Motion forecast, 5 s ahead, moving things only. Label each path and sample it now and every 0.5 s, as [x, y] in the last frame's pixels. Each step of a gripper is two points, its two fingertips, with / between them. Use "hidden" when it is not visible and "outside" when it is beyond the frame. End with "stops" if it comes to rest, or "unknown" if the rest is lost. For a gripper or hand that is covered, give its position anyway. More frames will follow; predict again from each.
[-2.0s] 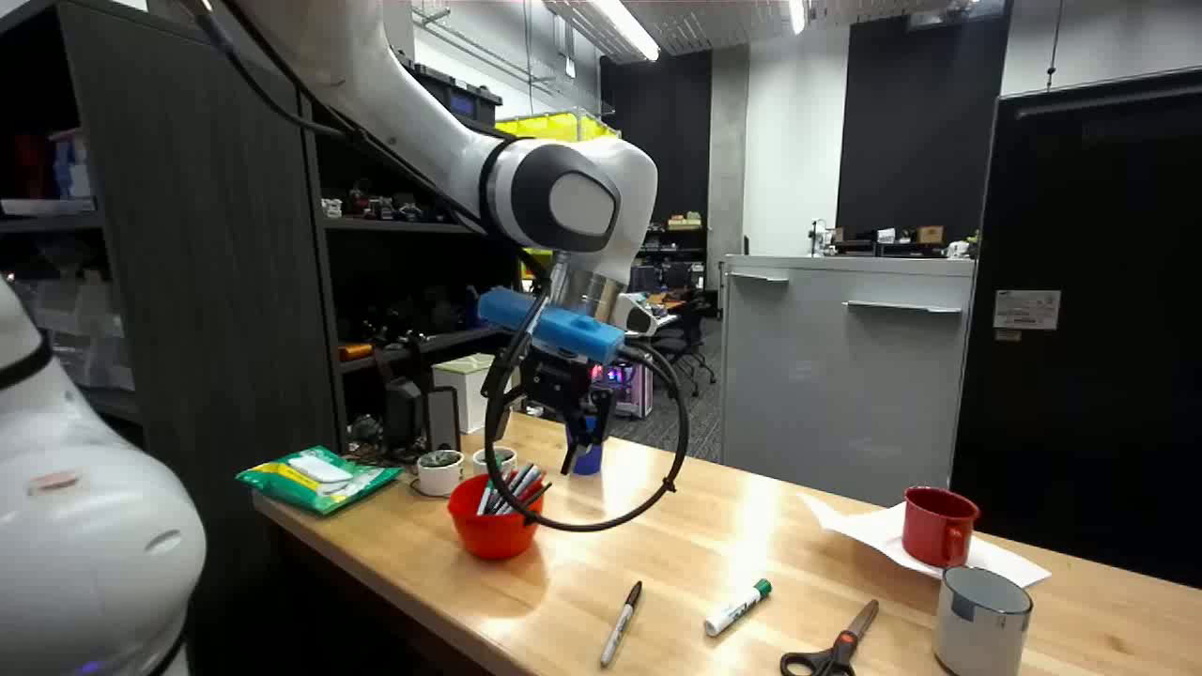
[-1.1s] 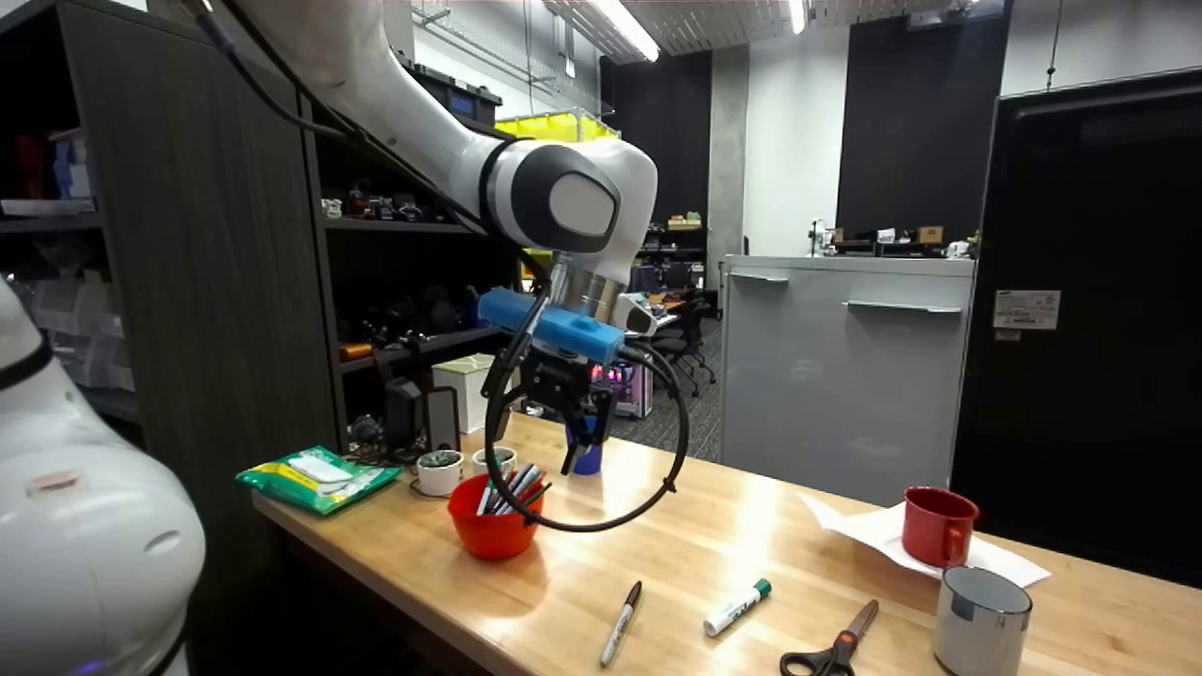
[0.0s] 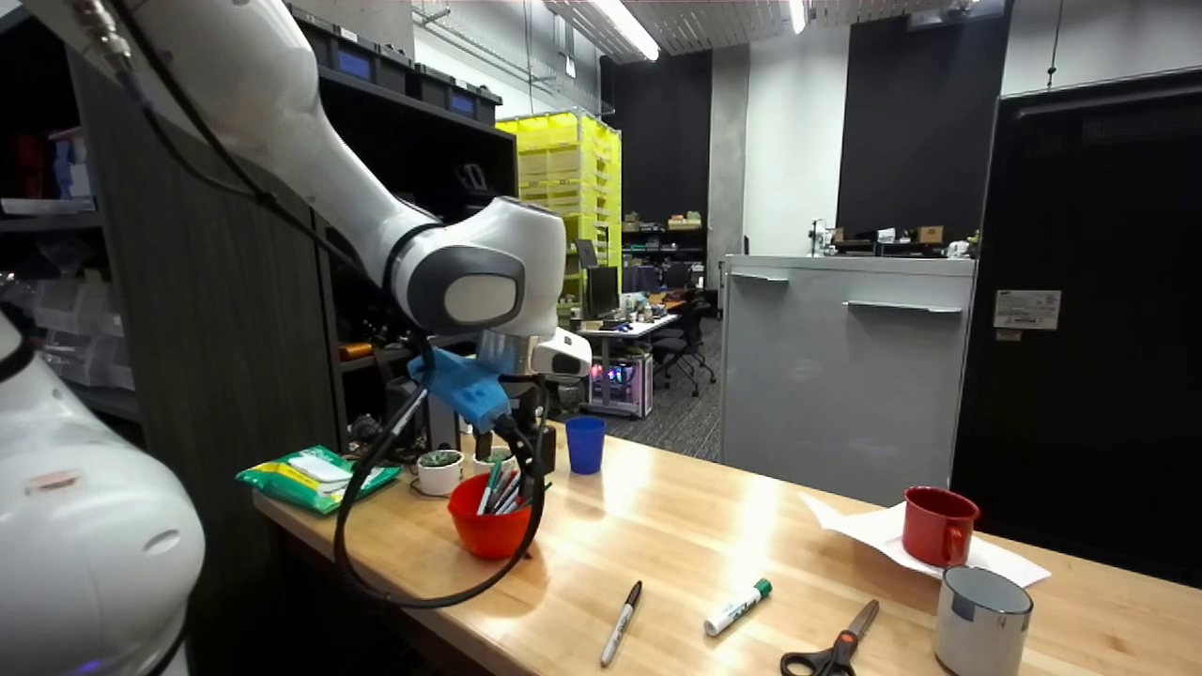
gripper: [526, 495]/[485, 461] [519, 466]/[481, 435] [529, 474]/[499, 444] [566, 504]/[537, 474] [578, 502]/[549, 474] [575, 506]/[549, 478] [571, 514]/[547, 486] [580, 516]/[555, 487] [574, 523]/[561, 506] [561, 524]/[561, 524] [554, 522]/[554, 521]

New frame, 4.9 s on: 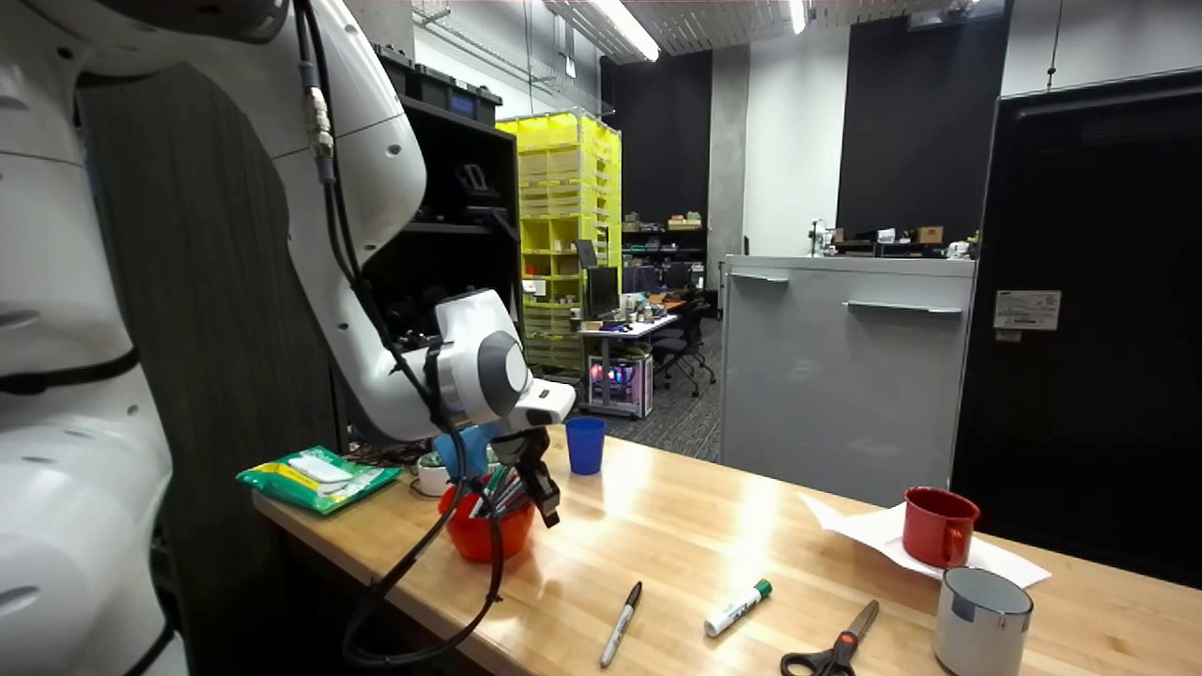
gripper: [555, 523]/[555, 522] [561, 517]/[551, 505] [556, 516]/[541, 490] [528, 515]/[523, 488] [517, 518]/[517, 492] [513, 525]/[515, 499] [503, 535]/[507, 508] [507, 537]/[510, 511] [511, 546]/[513, 520] [514, 544]/[516, 525] [513, 535]/[512, 529]

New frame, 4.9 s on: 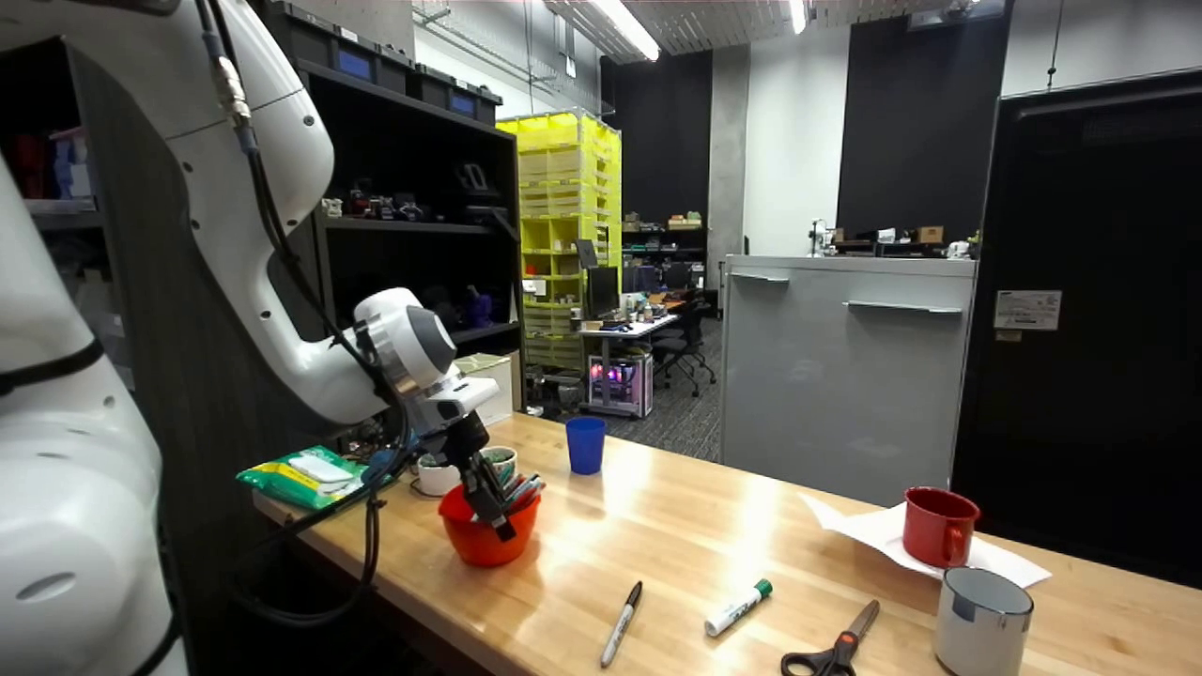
gripper: [513, 537]/[513, 531] [514, 519]/[513, 514] [511, 518]/[509, 513] [531, 509]/[527, 504] [541, 509]/[536, 505] [542, 508]/[536, 503] [542, 507]/[537, 503] [545, 504]/[537, 497] [545, 502]/[540, 498] [545, 500]/[541, 497] [541, 493]/[536, 489]

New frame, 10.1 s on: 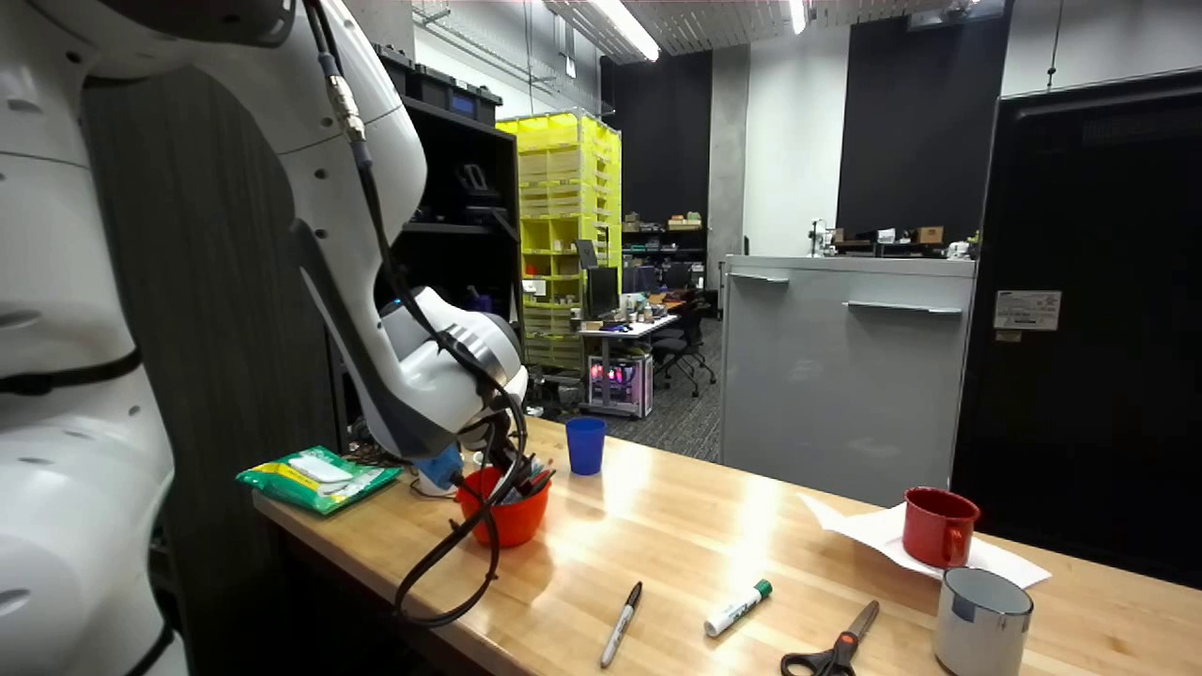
red marker: [532, 490] [532, 490] [532, 490] [531, 490] [525, 484] [519, 479] [518, 477] [517, 465] [521, 453] [525, 440] [530, 474]
gripper: [529, 489]/[526, 486] [526, 488]/[526, 488] [532, 492]/[520, 483] [534, 499]/[507, 479] [530, 503]/[509, 486] [524, 495]/[518, 491] [523, 492]/[518, 489] [526, 478]/[521, 475] [531, 465]/[526, 462] [537, 450]/[532, 448] [536, 444]/[535, 444]

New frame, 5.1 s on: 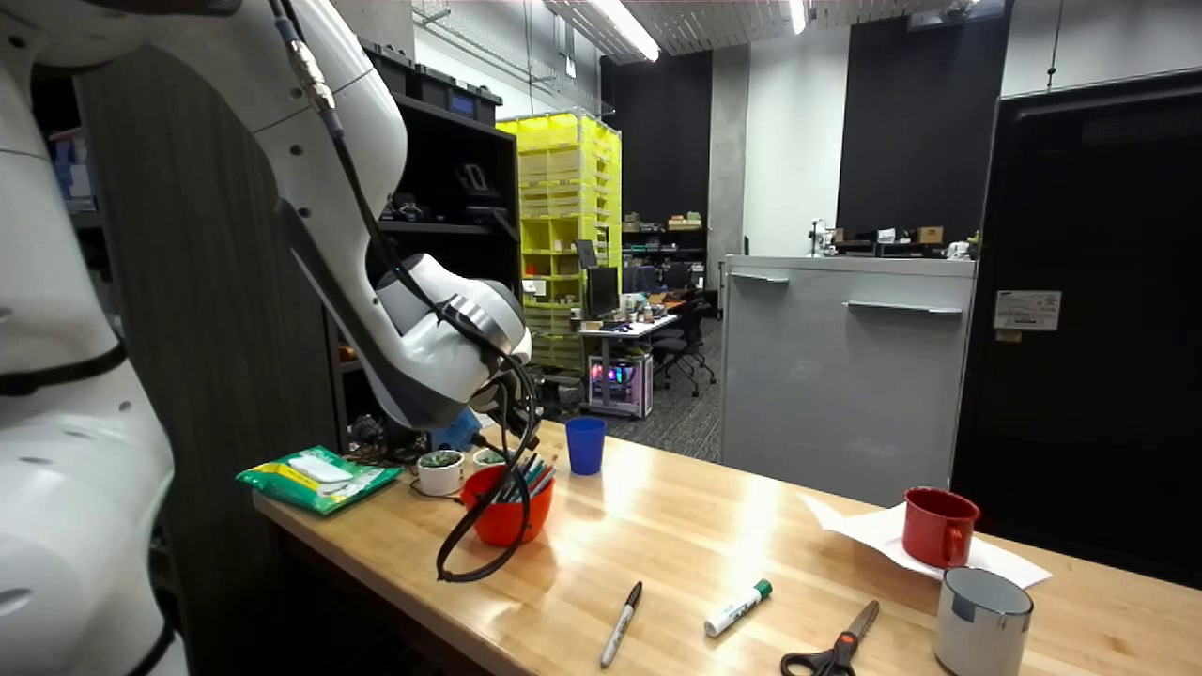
gripper: [535, 444]/[535, 444] [540, 455]/[531, 450] [540, 475]/[515, 460] [533, 489]/[512, 476] [520, 497]/[514, 493] [517, 493]/[516, 493] [524, 480]/[523, 480] [533, 476]/[521, 469] [538, 484]/[508, 466] [536, 489]/[503, 469] [527, 489]/[512, 480]

